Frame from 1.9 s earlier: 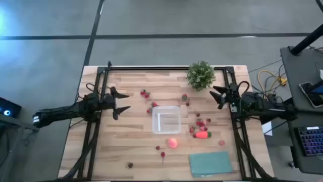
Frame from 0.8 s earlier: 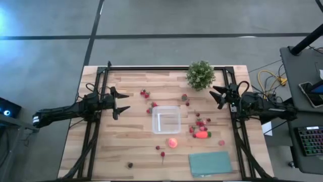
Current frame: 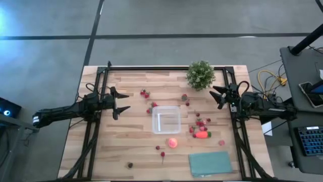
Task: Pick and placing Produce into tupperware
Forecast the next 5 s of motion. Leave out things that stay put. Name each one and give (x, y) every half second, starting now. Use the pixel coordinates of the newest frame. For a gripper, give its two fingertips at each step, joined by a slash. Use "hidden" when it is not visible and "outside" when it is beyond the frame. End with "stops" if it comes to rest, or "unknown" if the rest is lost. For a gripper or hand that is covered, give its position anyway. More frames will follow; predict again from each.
robot's right gripper: (209, 92)/(213, 87) (210, 90)/(213, 86) (218, 103)/(217, 93) (241, 89)/(239, 78) (208, 92)/(206, 81) (210, 96)/(211, 88) (222, 117)/(224, 110) (230, 125)/(238, 121) (223, 128)/(229, 123) (220, 137)/(222, 130) (218, 137)/(218, 129)

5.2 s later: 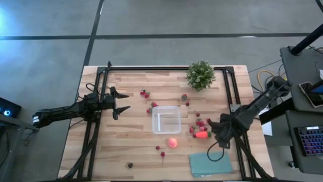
robot's right gripper: (219, 138)/(220, 130) (217, 145)/(218, 136) (219, 144)/(227, 142) (216, 143)/(224, 142) (216, 144)/(225, 143) (219, 143)/(224, 143) (219, 143)/(222, 142) (200, 131)/(202, 130) (181, 116)/(182, 114) (173, 125)/(173, 122) (168, 120)/(168, 115)

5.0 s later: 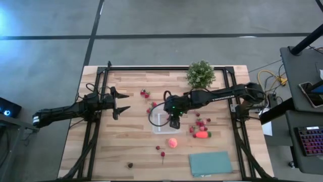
robot's right gripper: (168, 120)/(168, 115) (173, 125)/(176, 118) (183, 129)/(185, 122) (195, 132)/(200, 126) (207, 139)/(212, 135) (206, 142)/(209, 135) (207, 142)/(209, 135) (205, 140)/(205, 133) stops

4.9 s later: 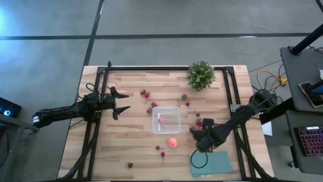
orange toy carrot: hidden hidden hidden hidden (170, 116) (161, 118) hidden (163, 121) stops
robot's right gripper: (203, 139)/(203, 132) (204, 138)/(204, 131) (203, 137)/(204, 132) (192, 140)/(193, 134) (171, 120)/(172, 114) (162, 120)/(163, 114) (160, 113)/(161, 106) (166, 113)/(170, 104) (182, 114)/(189, 109) (187, 125)/(197, 125) (185, 127)/(194, 130)

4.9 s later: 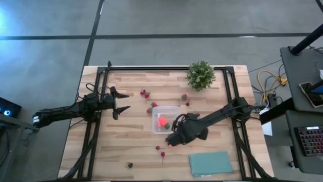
robot's right gripper: (184, 127)/(194, 130) (191, 123)/(201, 126) (188, 104)/(197, 107) (186, 94)/(193, 96) (180, 95)/(187, 98) (182, 96)/(190, 99) (182, 96)/(189, 99) (183, 95)/(189, 98) (184, 96)/(188, 97) (180, 98)/(184, 100) (167, 96)/(172, 96)

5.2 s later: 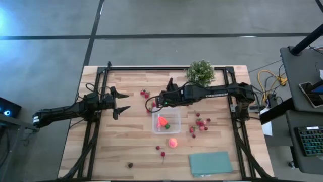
orange toy carrot: (164, 122) (166, 123) (169, 124) (170, 125) (169, 127) stops
robot's right gripper: (164, 101)/(168, 101) (160, 112)/(164, 112) (158, 113)/(165, 113) (182, 109)/(191, 109) (184, 103)/(193, 103) (184, 106)/(192, 107) (185, 106)/(192, 107) (186, 104)/(191, 105) (186, 104)/(189, 105) (177, 102)/(179, 103) (161, 111)/(164, 111)

